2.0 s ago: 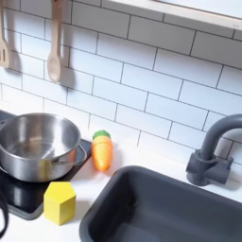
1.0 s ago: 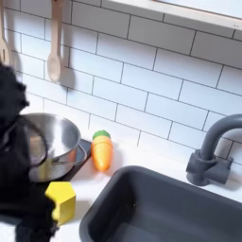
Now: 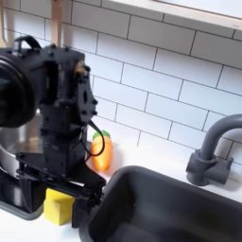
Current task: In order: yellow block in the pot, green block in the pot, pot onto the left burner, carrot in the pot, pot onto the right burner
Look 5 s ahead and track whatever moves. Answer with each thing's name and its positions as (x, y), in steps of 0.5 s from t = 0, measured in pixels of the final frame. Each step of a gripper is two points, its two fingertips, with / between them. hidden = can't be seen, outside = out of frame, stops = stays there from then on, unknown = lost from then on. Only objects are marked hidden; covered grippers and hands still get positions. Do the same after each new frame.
yellow pentagonal block: (60, 203) (60, 203) (60, 203) (60, 203) (61, 203) (62, 203) (62, 203) (62, 203) (63, 202) (64, 200) (66, 197)
gripper: (46, 203)/(82, 214) (45, 205)/(79, 217) (34, 204)/(68, 215) (35, 204)/(68, 215) (46, 206)/(78, 216) (46, 204)/(78, 213) (45, 207)/(76, 217) (48, 208)/(78, 217) (57, 210)/(77, 217) (57, 212)/(77, 219) (58, 208)/(78, 214)

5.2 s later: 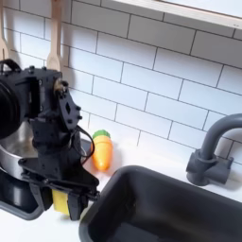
yellow pentagonal block: (67, 197) (64, 163) (56, 133) (35, 114) (34, 124) (38, 139) (37, 143) (38, 152) stops
gripper: (58, 200)/(79, 207) (58, 163)/(79, 168) (47, 140)/(68, 143) (24, 123)/(45, 125) (20, 137)/(40, 139) (31, 148)/(50, 150) (27, 150)/(52, 153) (28, 149)/(57, 153) (20, 127)/(51, 130) outside/(9, 136) outside

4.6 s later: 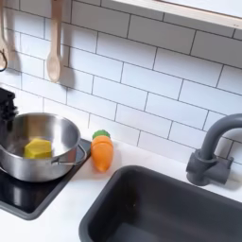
gripper: outside/(2, 138) outside outside outside outside outside outside outside outside outside outside

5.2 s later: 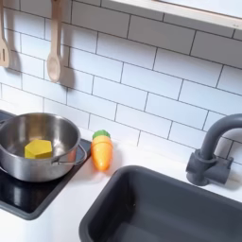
green block: hidden hidden hidden hidden hidden hidden hidden hidden hidden (3, 108) (10, 120)
gripper: outside outside outside outside outside outside outside outside outside outside/(7, 116) (5, 130)/(17, 133)

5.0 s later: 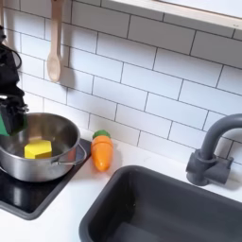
green block: (10, 120) (12, 124) (13, 125) (14, 124) (16, 125) (19, 126) (18, 140) (17, 146) stops
steel pot: (39, 147) (38, 147) (38, 147) (39, 147) (39, 147) (39, 147) (36, 147) (35, 147) stops
gripper: (5, 130)/(17, 133) (7, 132)/(19, 136) (8, 132)/(20, 135) (9, 132)/(21, 135) (10, 131)/(22, 135) (14, 132)/(26, 136) (8, 134)/(31, 141) (4, 131)/(28, 137) outside/(26, 124) outside/(13, 149) outside/(12, 160)

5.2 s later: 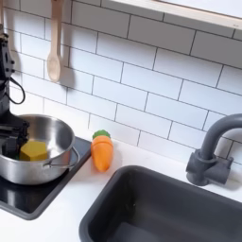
yellow pentagonal block: (34, 155) (33, 155) (33, 155) (33, 155) (32, 158) (28, 166) (24, 172) (14, 160) hidden hidden hidden
green block: (16, 148) (16, 148) (15, 148) (15, 148) (16, 150) (19, 155) (21, 156) (11, 144) hidden hidden hidden
steel pot: (33, 149) (33, 149) (32, 149) (32, 149) (32, 152) (32, 160) (30, 165) (20, 153) (11, 141) (2, 130) (0, 125)
gripper: outside/(12, 160) outside/(6, 160) outside/(4, 154) outside/(9, 161) outside/(7, 164) outside outside outside outside outside outside

